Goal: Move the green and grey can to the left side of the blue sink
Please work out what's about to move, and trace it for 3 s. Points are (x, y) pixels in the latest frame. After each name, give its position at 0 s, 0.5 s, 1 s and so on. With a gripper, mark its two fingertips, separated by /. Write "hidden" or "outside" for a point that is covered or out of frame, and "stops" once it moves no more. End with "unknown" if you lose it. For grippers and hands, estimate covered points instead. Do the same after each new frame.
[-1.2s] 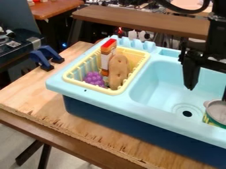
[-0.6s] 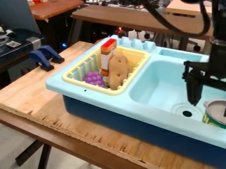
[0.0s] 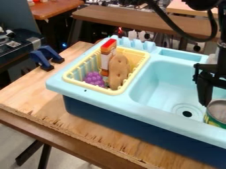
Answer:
green and grey can: (218, 115) (218, 115) (218, 115) (209, 114) (188, 109) (167, 103) (156, 99)
black robot gripper: (206, 106)/(225, 118) (198, 109)/(224, 120) (189, 115)/(222, 123) (176, 109)/(209, 121) (152, 102)/(183, 113) (129, 95)/(158, 104) (113, 84)/(141, 96)

